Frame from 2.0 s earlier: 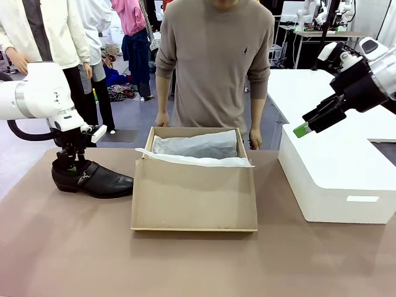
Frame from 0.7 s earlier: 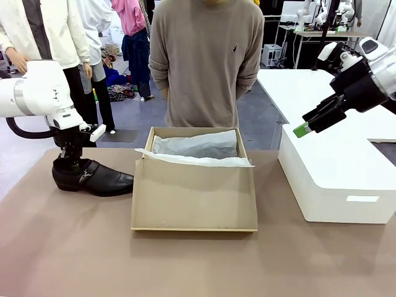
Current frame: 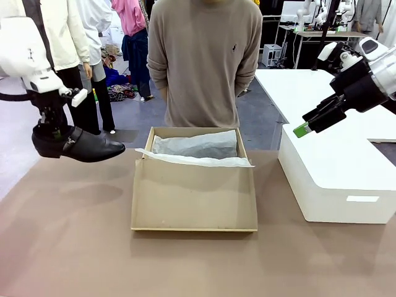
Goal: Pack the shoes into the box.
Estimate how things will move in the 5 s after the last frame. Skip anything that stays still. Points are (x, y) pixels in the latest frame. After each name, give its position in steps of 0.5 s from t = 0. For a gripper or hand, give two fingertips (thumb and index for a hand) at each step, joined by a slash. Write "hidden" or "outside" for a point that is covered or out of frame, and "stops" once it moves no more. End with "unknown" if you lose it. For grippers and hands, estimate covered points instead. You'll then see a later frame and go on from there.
black leather shoe: (76, 144) (71, 131) (71, 126) (73, 123) (77, 114) (87, 113) (88, 114) (95, 109) (116, 101) (121, 101) (130, 102)
robot's left gripper: (61, 141)/(61, 141) (52, 129)/(52, 129) (50, 123)/(50, 123) (52, 125)/(52, 125) (58, 114)/(58, 114) (74, 114)/(74, 114) (73, 117)/(73, 117) (82, 112)/(82, 112) (110, 106)/(110, 106) (122, 106)/(122, 106) (120, 106)/(120, 106)

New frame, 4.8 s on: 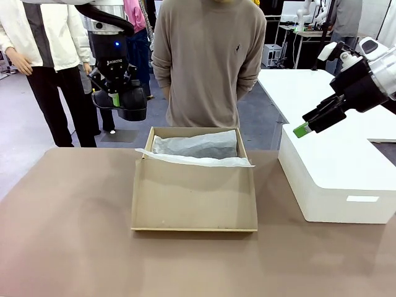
black leather shoe: (122, 101) (141, 103) (161, 105) (173, 108) (180, 111) (187, 114) (194, 121) (197, 131) (197, 137) (197, 141) (198, 145)
robot's left gripper: (120, 106)/(120, 106) (130, 105)/(130, 105) (168, 111)/(168, 111) (193, 115)/(193, 115) (197, 117)/(197, 117) (201, 119)/(201, 119) (212, 128)/(212, 128) (217, 138)/(217, 138) (214, 145)/(214, 145) (215, 148)/(215, 148) (218, 151)/(218, 151)

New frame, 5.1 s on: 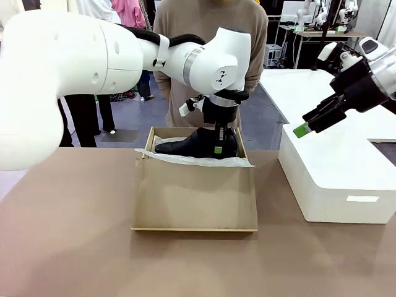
hand on the left: outside outside outside outside outside (169, 132)/(165, 138) (169, 131)/(164, 138) (172, 130)/(168, 136) (187, 116)/(187, 124) (186, 129)/(188, 137) (175, 145)/(174, 152)
hand on the right: outside outside outside outside outside (243, 144)/(246, 150) (243, 145)/(247, 150) (243, 143)/(247, 148) (228, 117)/(231, 123) (219, 137)/(220, 144) (214, 145)/(218, 152)
robot's left gripper: (219, 152)/(219, 152) (218, 153)/(218, 155) (218, 143)/(218, 154) (212, 121)/(211, 137) (213, 119)/(211, 135) (213, 120)/(211, 135) (213, 119)/(211, 135) (206, 97)/(191, 110) (190, 92)/(161, 100) (165, 102)/(135, 106) (172, 100)/(142, 105)

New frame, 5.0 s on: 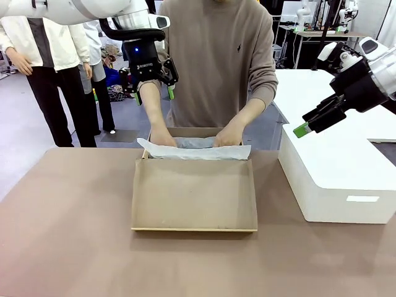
hand on the left: (175, 145)/(174, 152) (173, 144)/(171, 152) (172, 142)/(170, 150) (172, 138)/(171, 146) (171, 127)/(173, 138) (174, 135)/(177, 144) (178, 133)/(178, 141) (176, 111)/(175, 119) (172, 114)/(168, 119) (172, 126)/(170, 131) outside
hand on the right: (214, 145)/(218, 152) (216, 144)/(220, 151) (219, 143)/(222, 151) (223, 138)/(223, 146) (223, 124)/(219, 132) (218, 131)/(215, 140) (211, 136)/(212, 145) (231, 120)/(234, 127) (250, 129)/(255, 134) (247, 140)/(249, 144) outside
robot's left gripper: (172, 100)/(142, 105) (172, 99)/(142, 105) (172, 100)/(142, 105) (137, 97)/(113, 94) (104, 91)/(92, 87) (93, 97)/(89, 93) (94, 97)/(90, 92) (97, 99)/(95, 97) (95, 106)/(95, 105) (95, 110)/(95, 110) (96, 109)/(96, 109)

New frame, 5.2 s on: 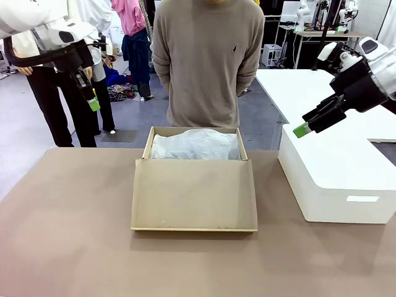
robot's left gripper: (97, 110)/(97, 110) (102, 129)/(102, 129) (103, 147)/(103, 147) (104, 145)/(104, 145) (108, 153)/(108, 153) (114, 162)/(114, 162) (118, 173)/(118, 173) (120, 176)/(120, 176) (123, 179)/(123, 179) (132, 182)/(132, 182) (135, 186)/(135, 186)

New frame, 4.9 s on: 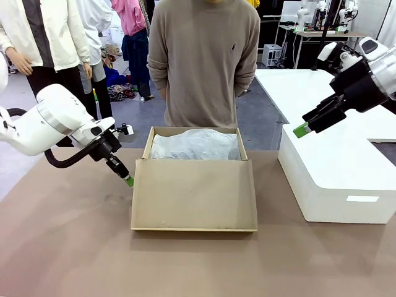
cardboard shoebox with hinged lid: (194, 181) (194, 181) (194, 181) (195, 181) (197, 181) (199, 181) (201, 180) (203, 181) (202, 181) (208, 183) (209, 183)
robot's left gripper: (134, 185)/(134, 185) (139, 188)/(139, 188) (143, 187)/(143, 187) (147, 188)/(147, 188) (149, 184)/(149, 184) (154, 180)/(154, 180) (157, 176)/(157, 176) (156, 174)/(156, 174) (155, 173)/(155, 173) (152, 169)/(152, 169) (151, 167)/(151, 167)

